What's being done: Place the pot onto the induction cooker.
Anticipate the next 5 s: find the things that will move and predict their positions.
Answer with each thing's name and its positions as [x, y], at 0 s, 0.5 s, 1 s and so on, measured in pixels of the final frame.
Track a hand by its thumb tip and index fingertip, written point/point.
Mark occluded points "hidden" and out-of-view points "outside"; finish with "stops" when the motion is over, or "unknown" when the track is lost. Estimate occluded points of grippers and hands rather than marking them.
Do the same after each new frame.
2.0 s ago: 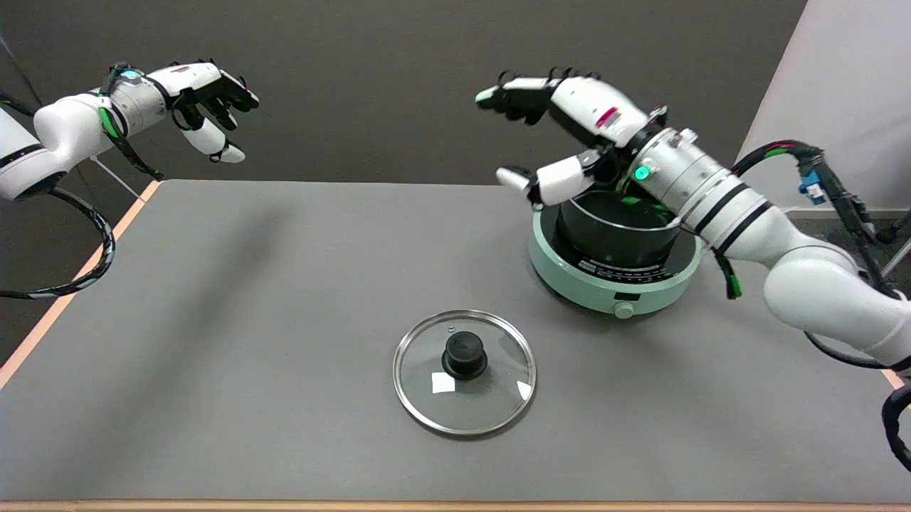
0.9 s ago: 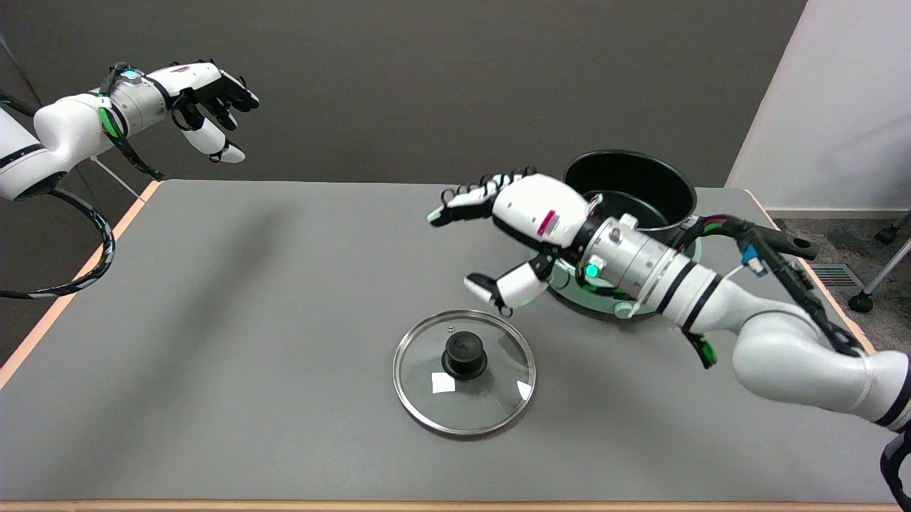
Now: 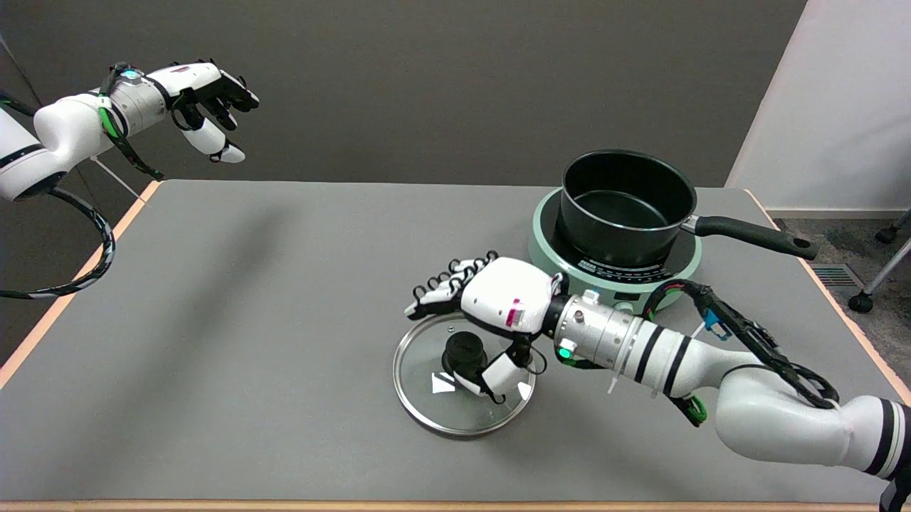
glass lid with black knob: [464, 371] [464, 371] [464, 371] [464, 371] [464, 371] [464, 371] [462, 362] [460, 344] [459, 323] [460, 315] [455, 311]
right robot hand: [453, 373]/[407, 314] [458, 383]/[406, 333] [464, 383]/[413, 338] [470, 373]/[433, 343] [473, 370]/[442, 345] [475, 368]/[444, 346] [479, 352]/[444, 342] [483, 337]/[445, 326] [483, 317]/[446, 304] [483, 308]/[449, 294] [480, 304]/[446, 289]

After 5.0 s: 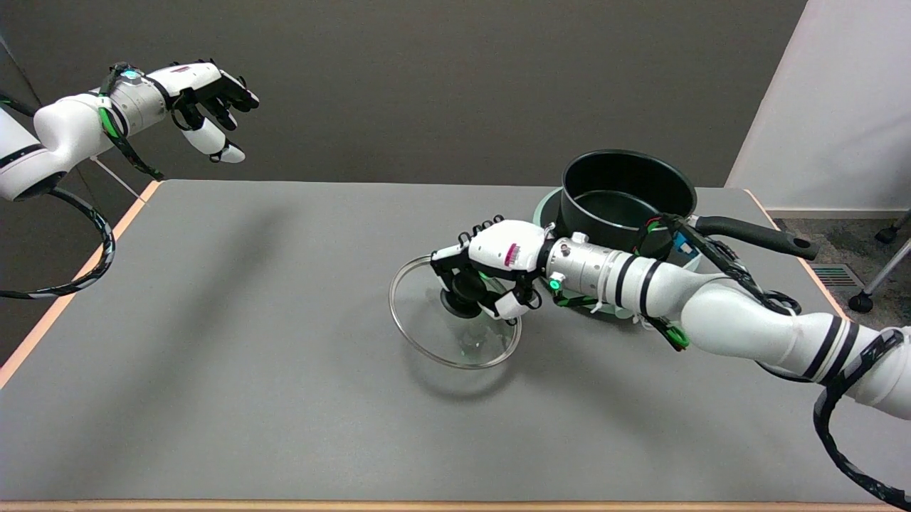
glass lid with black knob: [455, 311] [454, 319] [454, 327] [448, 304] [442, 280] [439, 244] [441, 190] [452, 148] [494, 130] [550, 122] [600, 120]
right robot hand: [480, 304]/[446, 289] [480, 316]/[447, 300] [480, 326]/[447, 310] [475, 303]/[441, 286] [471, 281]/[436, 262] [469, 246]/[435, 224] [472, 192]/[440, 167] [485, 152]/[457, 124] [526, 135]/[501, 106] [581, 127]/[558, 97] [629, 125]/[608, 94]

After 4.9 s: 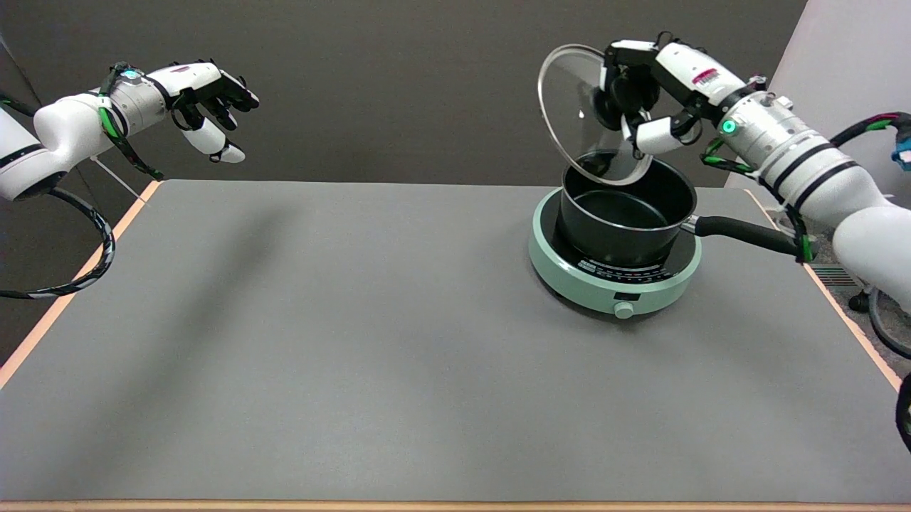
glass lid with black knob: [595, 115] [621, 138] [636, 158] [639, 155] [642, 152] [644, 154] [644, 161] [646, 165] [652, 160] [658, 154] [664, 143]
right robot hand: [625, 121]/[604, 90] [648, 141]/[626, 111] [660, 158]/[639, 132] [664, 156]/[642, 131] [667, 155]/[646, 129] [670, 156]/[647, 130] [671, 161]/[646, 136] [673, 164]/[646, 140] [679, 158]/[652, 134] [684, 153]/[658, 128] [690, 142]/[665, 117]

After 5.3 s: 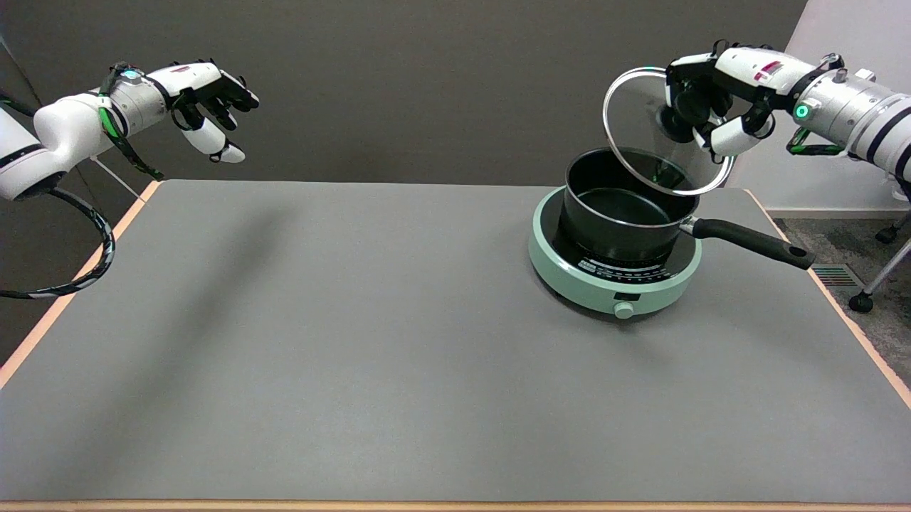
glass lid with black knob: [668, 131] [670, 133] [673, 135] [677, 133] [690, 118] [701, 99] [703, 84] [685, 91] [655, 115] [625, 140] [620, 154]
right robot hand: [695, 131]/[669, 104] [697, 131]/[672, 105] [700, 131]/[674, 107] [704, 128]/[679, 105] [717, 112]/[693, 88] [729, 94]/[706, 69] [731, 80]/[709, 52] [713, 87]/[689, 60] [680, 110]/[655, 85] [648, 132]/[620, 111] [640, 146]/[612, 126]

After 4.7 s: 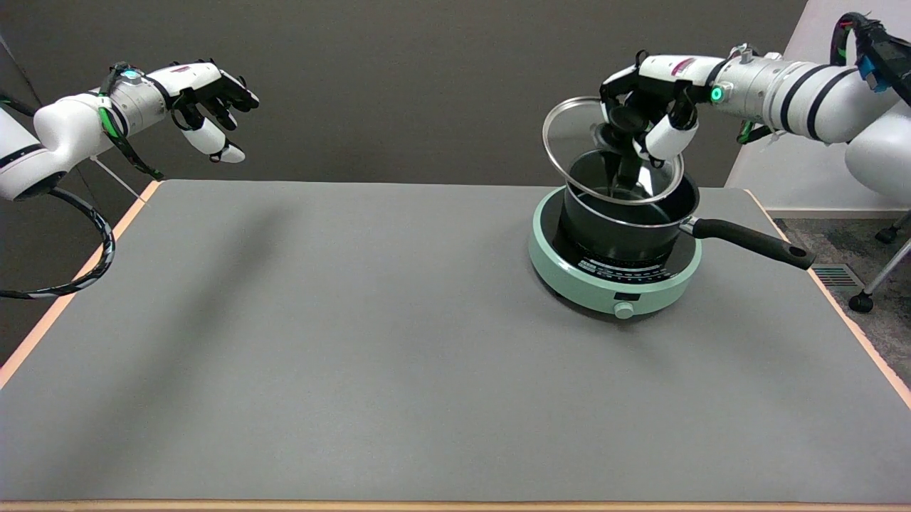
glass lid with black knob: [613, 149] [624, 158] [634, 166] [633, 172] [635, 178] stops
right robot hand: [635, 141]/[606, 121] [644, 149]/[616, 130] [653, 158]/[626, 139] [651, 161]/[623, 144] [653, 166]/[625, 149] [651, 169]/[623, 152] stops

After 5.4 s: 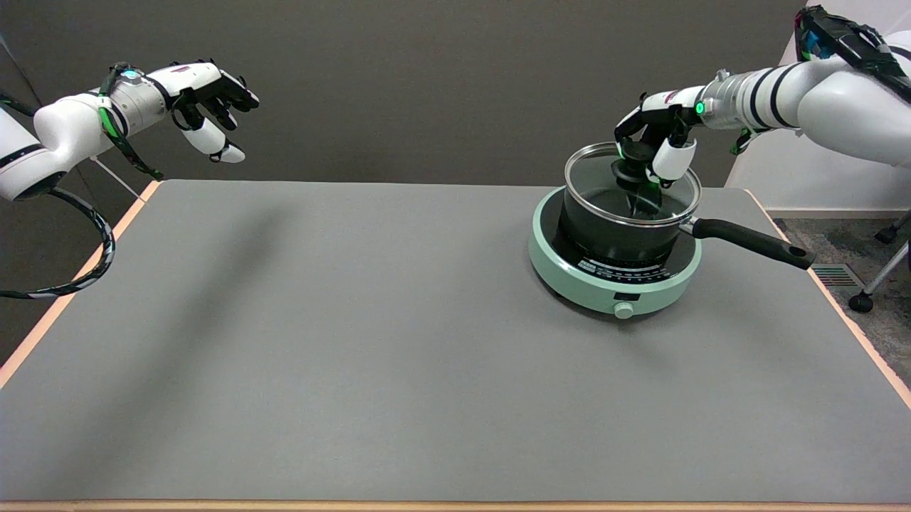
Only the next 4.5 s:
right robot hand: [648, 171]/[623, 155] [648, 171]/[623, 156] [647, 173]/[624, 157] [644, 177]/[625, 156] [639, 183]/[625, 149] [646, 152]/[635, 106] [643, 97]/[634, 37] [606, 56]/[616, 4] [576, 32]/[599, 0] [575, 23]/[594, 0]

